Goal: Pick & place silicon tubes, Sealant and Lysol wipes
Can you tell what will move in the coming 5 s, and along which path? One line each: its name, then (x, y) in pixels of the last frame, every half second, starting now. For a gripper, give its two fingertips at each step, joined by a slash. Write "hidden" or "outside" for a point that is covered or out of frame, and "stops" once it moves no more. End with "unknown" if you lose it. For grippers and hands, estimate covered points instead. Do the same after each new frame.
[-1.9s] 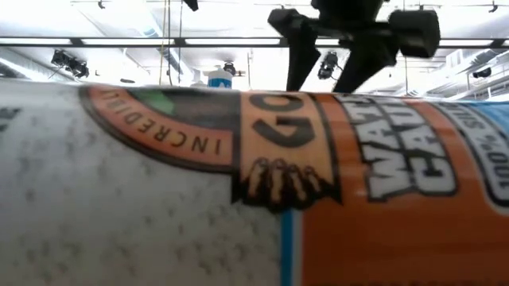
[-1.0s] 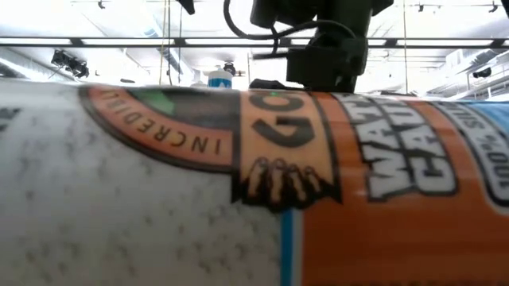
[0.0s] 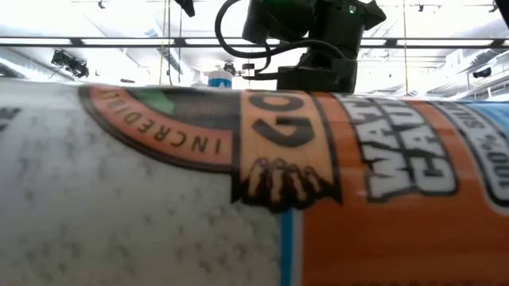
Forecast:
blue and white sealant tube: hidden hidden (263, 96) (245, 42) (211, 28) (188, 51) (179, 97) (177, 114) (177, 114) (179, 115) (183, 116)
robot's left gripper: (193, 17)/(182, 4) (193, 17)/(182, 4) (187, 19)/(175, 6) (180, 20)/(167, 6) outside outside stops
robot's right gripper: (320, 190)/(285, 179) (287, 148)/(259, 135) (256, 33)/(241, 33) outside outside outside/(198, 8) (173, 50)/(185, 59) (170, 64)/(183, 73) (169, 66)/(182, 75) (170, 68)/(184, 77) (170, 69)/(185, 79)

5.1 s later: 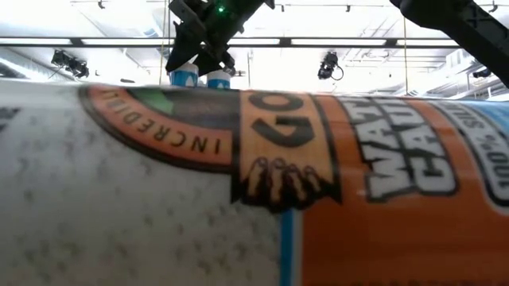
robot's left gripper: outside outside (131, 18)/outside (90, 71)/(93, 58) (96, 87)/(110, 61) (59, 120)/(81, 105) (25, 115)/(50, 95) (41, 129)/(77, 114) outside/(40, 106) outside outside
robot's right gripper: (171, 69)/(186, 79) (208, 14)/(221, 28) outside (354, 8)/(354, 9) (384, 84)/(383, 83) (400, 117)/(395, 116) (385, 104)/(377, 105) (390, 103)/(378, 104) (394, 105)/(380, 104) (390, 99)/(375, 100) (386, 95)/(372, 96)

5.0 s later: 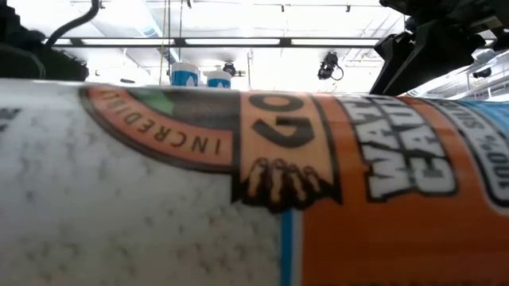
orange and white sealant tube: hidden hidden hidden (80, 73) (137, 15) hidden hidden hidden hidden hidden (266, 0)
robot's left gripper: outside outside outside (16, 126)/(21, 117) (148, 26)/(160, 5) outside outside outside outside outside outside
robot's right gripper: (386, 95)/(372, 96) (387, 96)/(372, 96) (393, 102)/(378, 102) (402, 109)/(388, 108) (398, 52)/(385, 61) outside outside outside outside outside outside

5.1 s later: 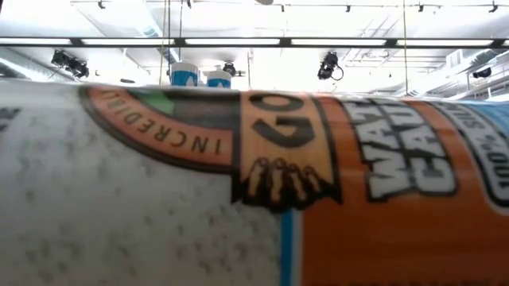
orange and white sealant tube: (266, 0) (286, 0) (305, 22) (290, 48) (274, 79) (278, 106) (283, 119) (285, 124) (287, 127) (289, 130) (289, 130)
robot's right gripper: outside outside outside (282, 12)/(290, 21) (261, 48)/(268, 55) (264, 73)/(272, 78) (270, 88)/(279, 95) (280, 101)/(289, 106) (277, 108)/(287, 113) (274, 110)/(287, 118) (278, 99)/(290, 107)

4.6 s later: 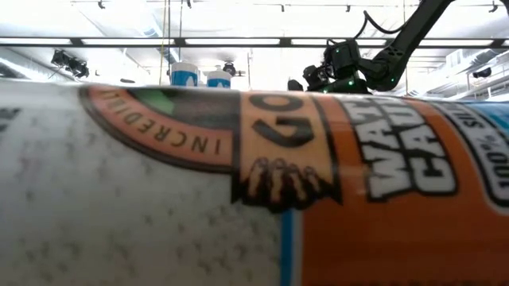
robot's right gripper: (274, 111)/(287, 118) (280, 94)/(292, 102) (308, 44)/(311, 60) (377, 31)/(366, 63) outside/(394, 38) (504, 24)/(425, 80) (450, 102)/(431, 120) (400, 156)/(401, 159) (466, 154)/(458, 160) outside outside

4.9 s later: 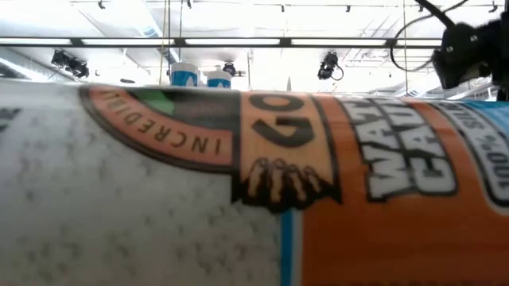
orange and white sealant tube: hidden hidden hidden (383, 65) (338, 28) (320, 14) (310, 8) (301, 2) (296, 1) stops
robot's left gripper: outside outside outside outside outside outside outside (269, 11)/outside (268, 5)/outside (267, 8)/outside (273, 13)/outside
robot's right gripper: outside outside outside (420, 90)/(409, 92) (374, 62)/(359, 50) (350, 54)/(338, 36) (335, 38)/(325, 16) (332, 34)/(322, 11) (331, 30)/(322, 6) (330, 27)/(321, 3) (332, 28)/outside

